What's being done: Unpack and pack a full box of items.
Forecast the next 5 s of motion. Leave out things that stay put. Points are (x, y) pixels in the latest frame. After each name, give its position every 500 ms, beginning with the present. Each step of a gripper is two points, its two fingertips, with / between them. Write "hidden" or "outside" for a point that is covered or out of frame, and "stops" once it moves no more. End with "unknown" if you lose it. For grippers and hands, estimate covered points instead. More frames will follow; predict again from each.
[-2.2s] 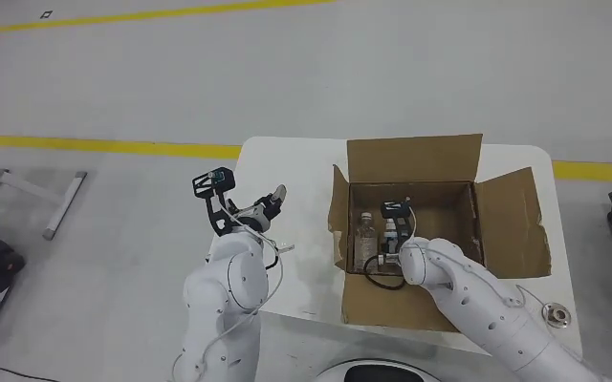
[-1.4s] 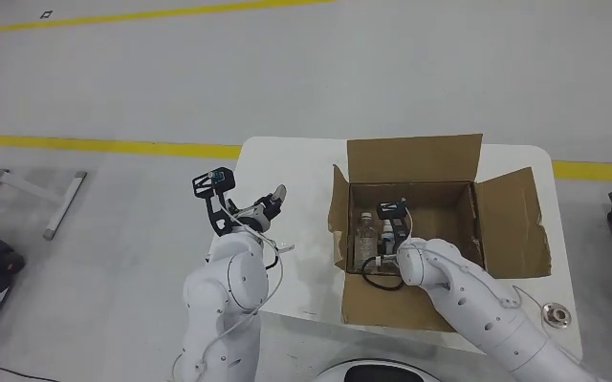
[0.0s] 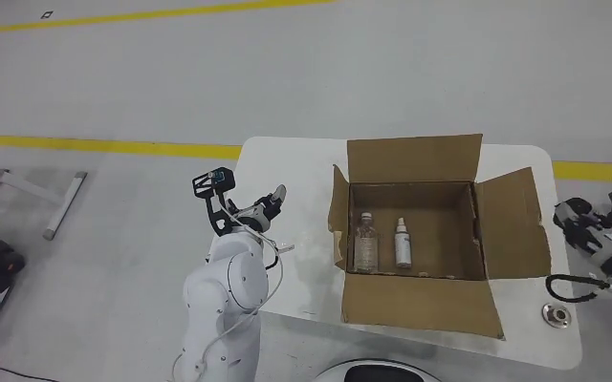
right gripper: (557, 207)/(564, 203) outside outside outside (573, 308)/(599, 295) (563, 310)/(587, 298) (553, 312)/(574, 301) (549, 315)/(568, 303) (550, 316)/(566, 304) (549, 315)/(563, 306) (548, 314)/(560, 306)

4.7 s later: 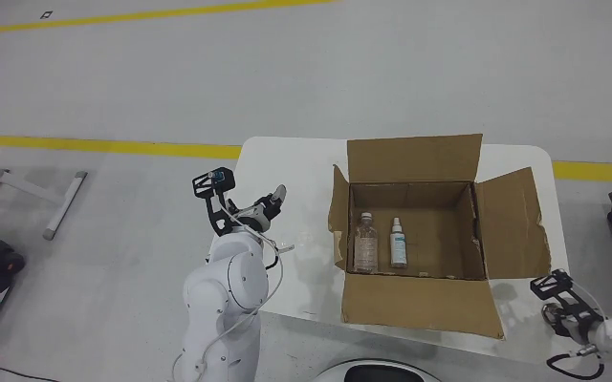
round metal flange: (557, 315) (555, 314) (553, 314) (572, 293) (584, 264) (576, 254) (541, 241) (473, 219) (431, 216) (426, 217) (419, 226)
right gripper: (549, 315)/(561, 307) (547, 314)/(560, 306) (546, 313)/(558, 305) (566, 293)/(576, 285) (583, 264)/(590, 256) (578, 253)/(584, 245) (541, 240)/(548, 232) (470, 219)/(479, 212) (428, 218)/(439, 210) (423, 218)/(434, 210) (414, 225)/(426, 220)

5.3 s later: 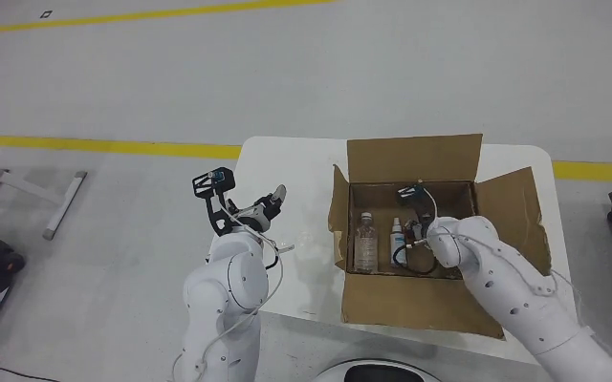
left gripper: (229, 198)/(282, 186) (229, 198)/(282, 186) (229, 198)/(282, 186) (229, 198)/(282, 186) (229, 198)/(282, 186) (229, 198)/(282, 186) (231, 198)/(283, 187) (233, 198)/(286, 187) (234, 198)/(288, 188) (259, 195)/(297, 190) (300, 192)/(312, 192)
right gripper: (408, 231)/(421, 227) (415, 213)/(427, 208) (423, 194)/(433, 188) (436, 174)/(446, 167) (475, 144)/(485, 138) outside outside outside (445, 209)/(451, 203) (469, 194)/(476, 189) (508, 169)/(517, 164)

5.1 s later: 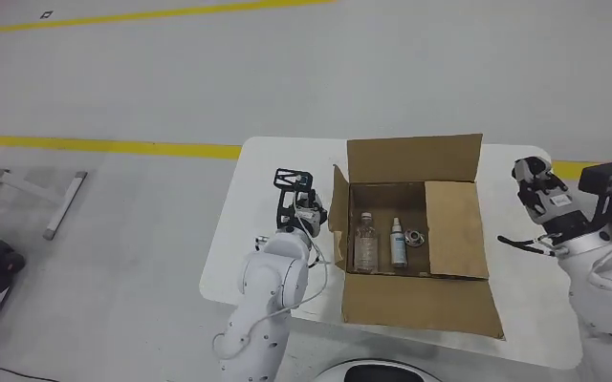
brown cardboard box: (418, 232) (418, 232) (418, 232) (418, 232) (418, 232) (418, 237) (418, 244) stops
left gripper: (308, 191)/(315, 193) (340, 203)/(346, 207) (358, 208)/(370, 215) (324, 196)/(357, 209) (282, 192)/(332, 206) (274, 190)/(325, 201) (266, 187)/(319, 196) (268, 189)/(320, 199) (278, 193)/(328, 208) (281, 206)/(330, 226) (286, 215)/(334, 239)
right gripper: (516, 164)/(525, 159) (520, 164)/(529, 159) (531, 161)/(540, 156) (522, 146)/(531, 141) (490, 130)/(497, 125) (479, 141)/(485, 135) (472, 171)/(478, 165) (463, 191)/(469, 185) (456, 198)/(462, 193) (449, 209)/(455, 204) (451, 204)/(457, 199)

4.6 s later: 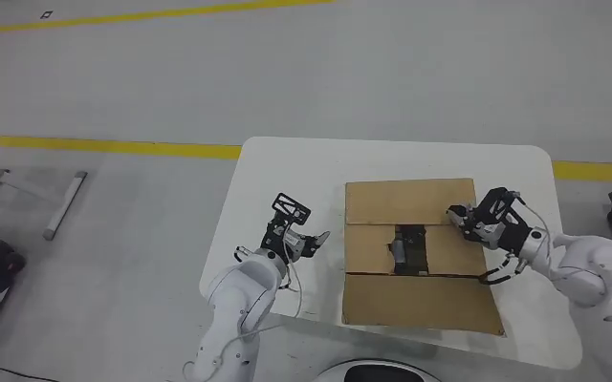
brown cardboard box: (418, 246) (418, 246) (418, 246) (418, 245) (418, 240) (417, 233) stops
left gripper: (280, 211)/(329, 232) (288, 217)/(335, 241) (302, 234)/(338, 269) (316, 254)/(340, 301) (316, 245)/(348, 287) (314, 223)/(355, 257) (308, 211)/(350, 240) (304, 209)/(345, 239) (297, 216)/(335, 246) (290, 224)/(324, 255) (309, 216)/(341, 246)
right gripper: (447, 212)/(453, 207) (452, 202)/(457, 197) (452, 200)/(458, 194) (451, 202)/(457, 196) (451, 201)/(457, 195) (452, 194)/(458, 188) (448, 192)/(455, 186) (426, 209)/(433, 204) stops

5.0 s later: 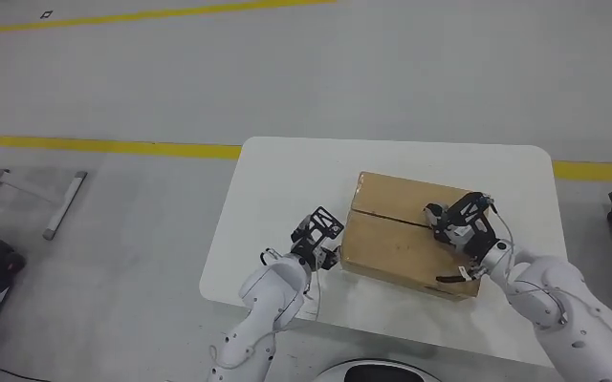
brown cardboard box: (415, 235) (421, 235) (428, 234) (434, 234) stops
left gripper: (309, 216)/(341, 246) (315, 222)/(348, 254) (320, 228)/(354, 262) (326, 234)/(361, 270) (317, 215)/(357, 245) (317, 210)/(357, 239) (326, 217)/(361, 248) (328, 212)/(362, 236) (336, 214)/(353, 226) (339, 211)/(345, 215) (341, 210)/(347, 214)

